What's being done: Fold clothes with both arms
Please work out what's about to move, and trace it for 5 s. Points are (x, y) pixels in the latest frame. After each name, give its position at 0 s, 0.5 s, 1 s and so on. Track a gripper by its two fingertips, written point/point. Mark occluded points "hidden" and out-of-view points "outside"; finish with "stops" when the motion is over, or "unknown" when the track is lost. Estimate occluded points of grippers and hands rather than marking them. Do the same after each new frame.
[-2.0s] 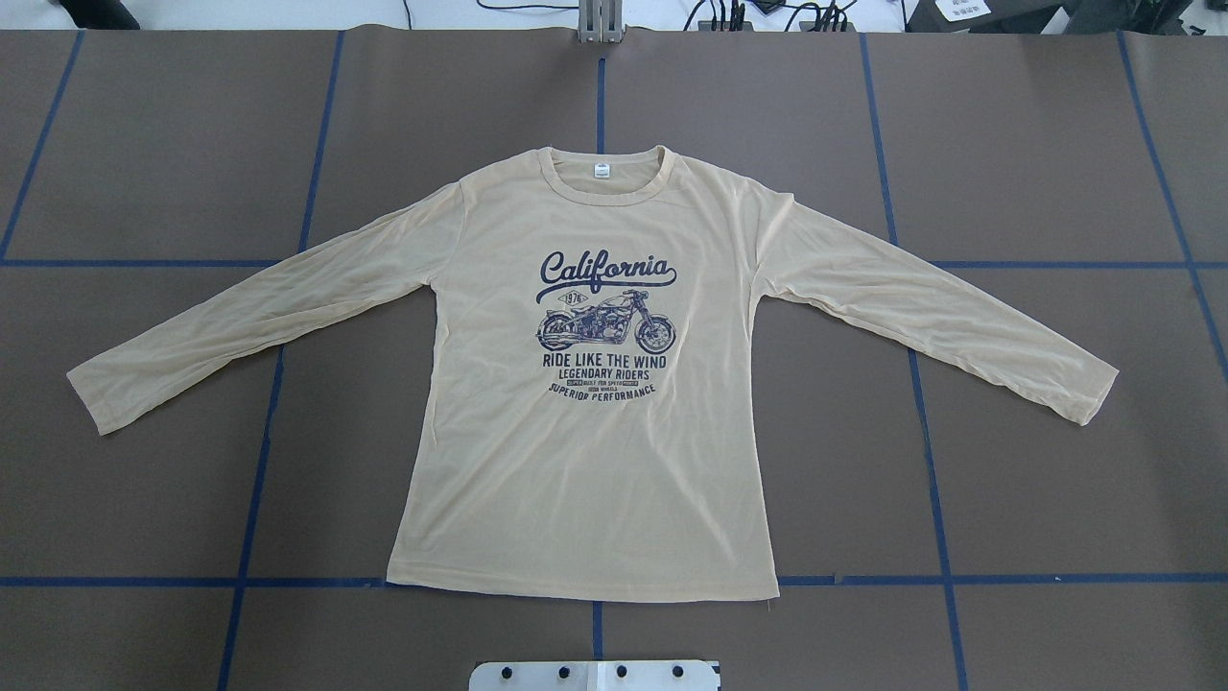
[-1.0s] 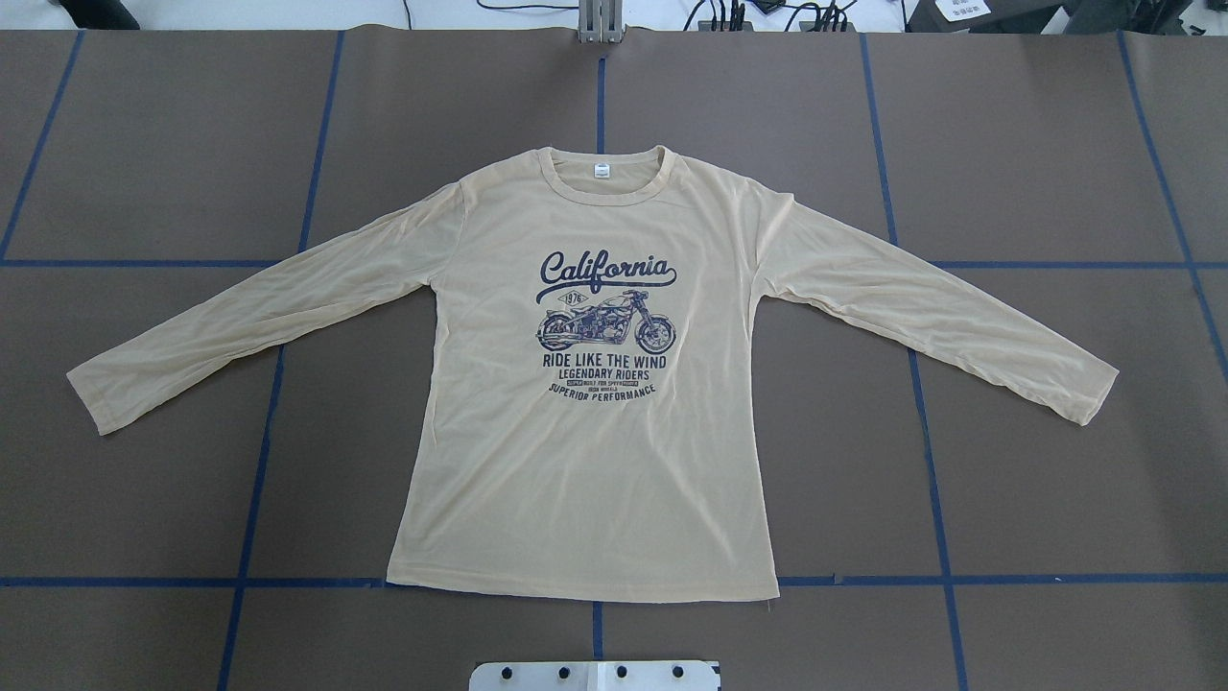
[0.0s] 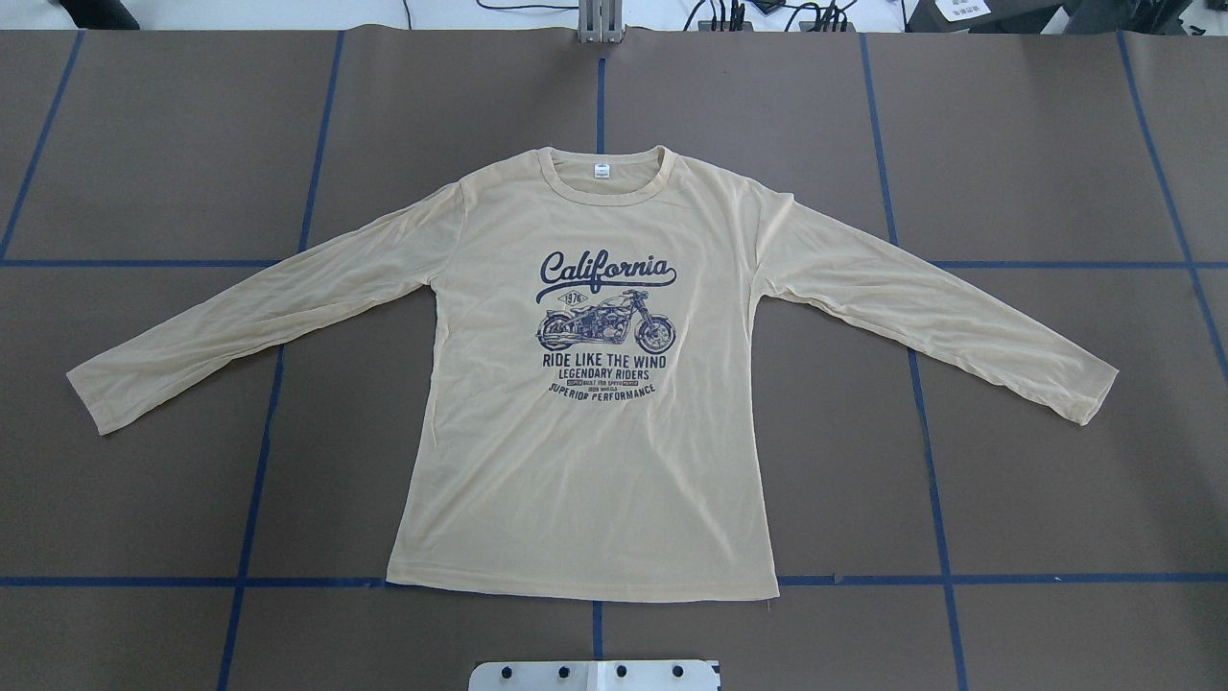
robot's right gripper: outside (1120, 313)/(1184, 303) (1098, 343)/(1157, 333) (1085, 360)/(1135, 349) (1087, 371)/(1127, 362) (1094, 380)/(1126, 372) (1105, 376)/(1108, 375) (1103, 370)/(1103, 370) (1102, 370)/(1106, 369) (1090, 373)/(1120, 366) (1092, 372)/(1119, 367)

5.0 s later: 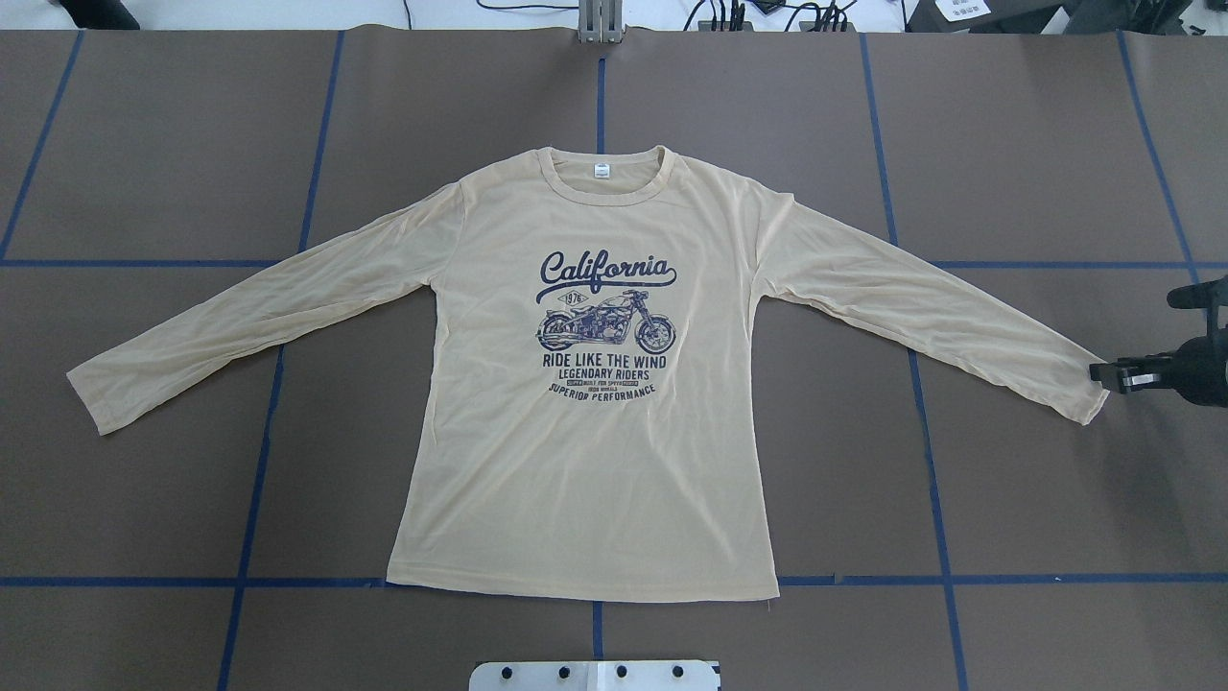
cream long-sleeve shirt: (591, 369) (591, 369) (591, 368) (588, 363) (571, 365) (561, 367) (553, 369) stops
robot's right gripper: (1092, 372)/(1119, 366) (1100, 369)/(1106, 368) (1099, 346)/(1100, 345) (1062, 251)/(1063, 251) (849, 158)/(851, 158) (606, 142)/(608, 142) (482, 185)/(484, 186) (442, 208)/(444, 208) (419, 193)/(461, 199) (450, 137)/(530, 149) (682, 157)/(763, 158)

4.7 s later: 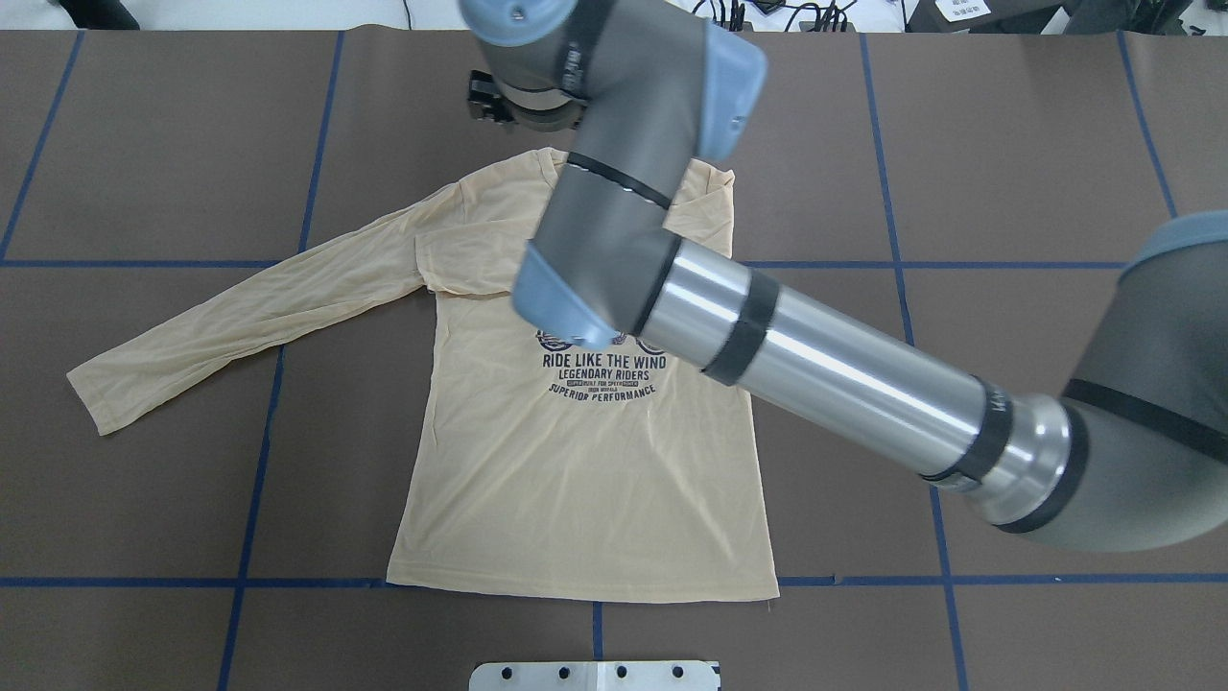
cream long-sleeve shirt: (547, 372) (547, 372) (547, 372) (547, 372) (547, 372) (547, 372) (547, 372) (547, 372) (548, 372) (554, 371) (572, 373)
robot's left gripper: outside outside outside/(56, 274) (9, 298)/(71, 321) (48, 340)/(99, 353) (69, 362)/(110, 371) (70, 365)/(108, 374) (78, 367)/(103, 373) (95, 362)/(96, 362) (148, 317)/(149, 317) (322, 216)/(323, 216)
robot's right gripper: (514, 131)/(594, 140) (764, 175)/(846, 170) (983, 215)/(1065, 197) (1102, 231)/(1179, 208) stops

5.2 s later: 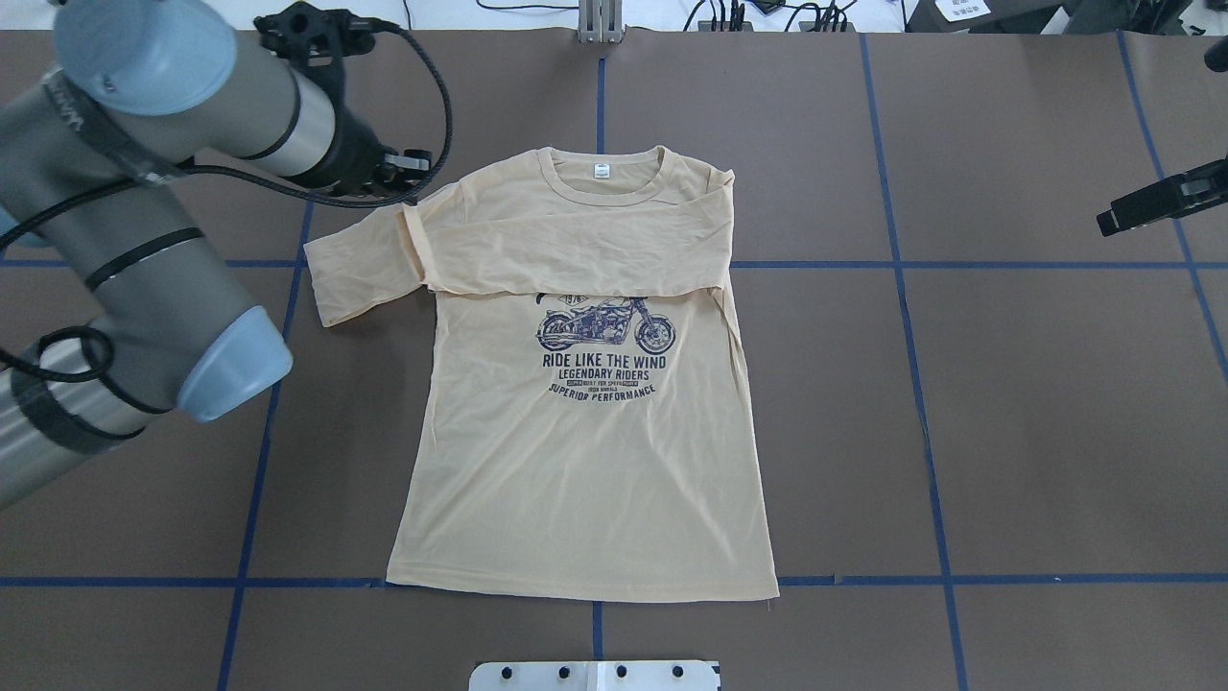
robot's left gripper: (414, 194)/(415, 194) (584, 146)/(585, 146) (660, 156)/(661, 156) (687, 187)/(688, 187) (696, 203)/(727, 188) (615, 229)/(690, 208) (430, 297)/(510, 296) (363, 392)/(439, 398) (359, 507)/(432, 510) (368, 538)/(432, 540) (378, 549)/(427, 551)
robot's right gripper: (1103, 226)/(1180, 204) (1103, 227)/(1180, 205) (1102, 227)/(1179, 205) (1101, 226)/(1178, 204) (1099, 224)/(1177, 204) (1043, 210)/(1123, 202) (897, 281)/(979, 285) (790, 423)/(876, 428) (781, 462)/(867, 465) stops

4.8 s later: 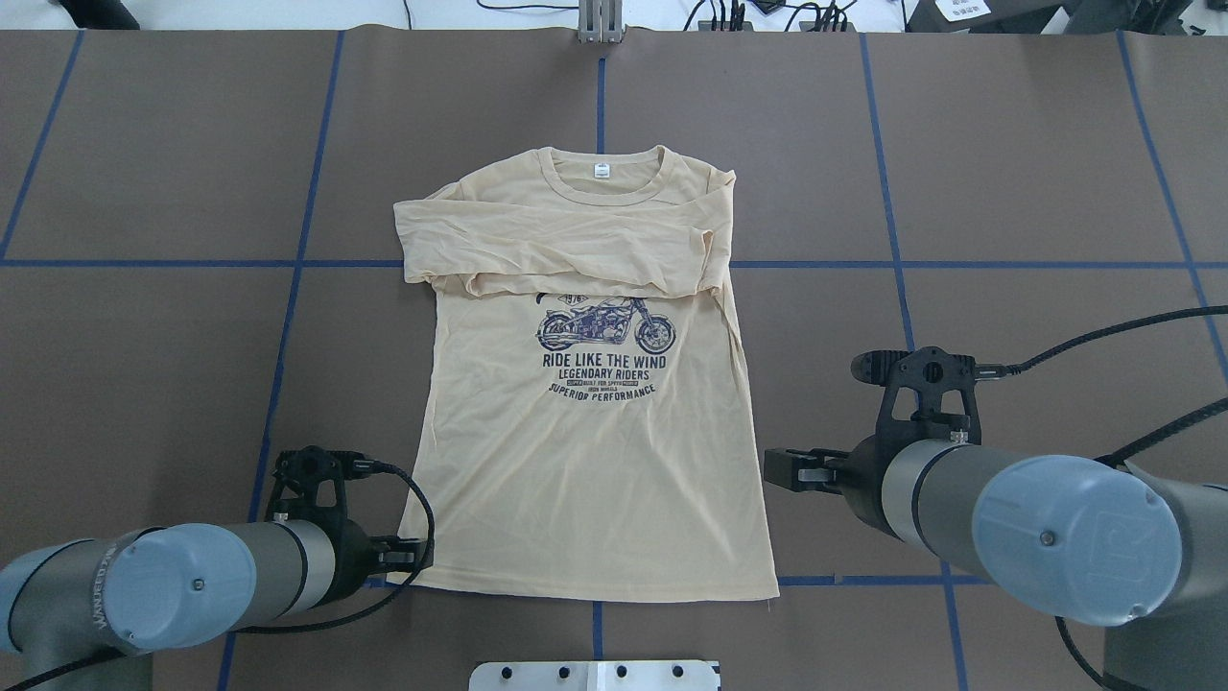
robot's left gripper: (373, 545)/(429, 547) (381, 555)/(426, 558) (387, 568)/(426, 571) (402, 577)/(417, 578) (416, 577)/(416, 577) stops
robot's right gripper: (779, 460)/(866, 463) (780, 460)/(866, 463) (780, 459)/(867, 463) (780, 460)/(866, 463) (770, 480)/(855, 483) (746, 537)/(815, 541) (754, 569)/(793, 570) (757, 578)/(793, 579) (758, 584)/(790, 584) (760, 586)/(788, 587) (771, 587)/(773, 587)

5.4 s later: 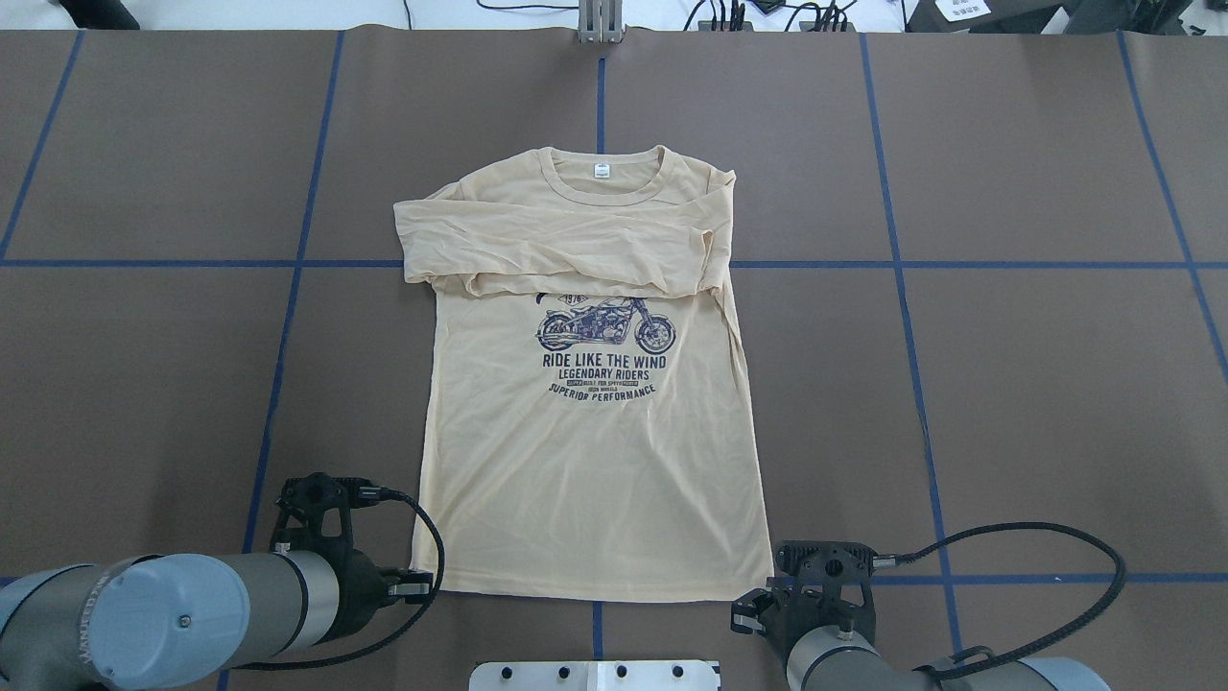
cream long-sleeve shirt: (589, 376) (589, 403) (596, 472) (591, 457) (587, 418) (587, 385) (587, 376) stops
robot's left gripper: (420, 578)/(421, 578) (418, 604)/(419, 604) (394, 677)/(395, 677) (409, 618)/(409, 619) (417, 444)/(418, 444) (409, 327)/(410, 327) (416, 299)/(416, 298) (429, 294)/(430, 294) (427, 282)/(428, 282) (418, 273)/(419, 273) (403, 269)/(419, 267)
robot's right gripper: (767, 577)/(767, 577) (780, 566)/(780, 566) (842, 674)/(842, 674) (787, 576)/(788, 576) (763, 404)/(763, 404) (755, 300)/(755, 300) (745, 262)/(745, 262) (736, 264)/(736, 265) (737, 257)/(737, 257) (742, 258)/(743, 258) (742, 248)/(756, 250)

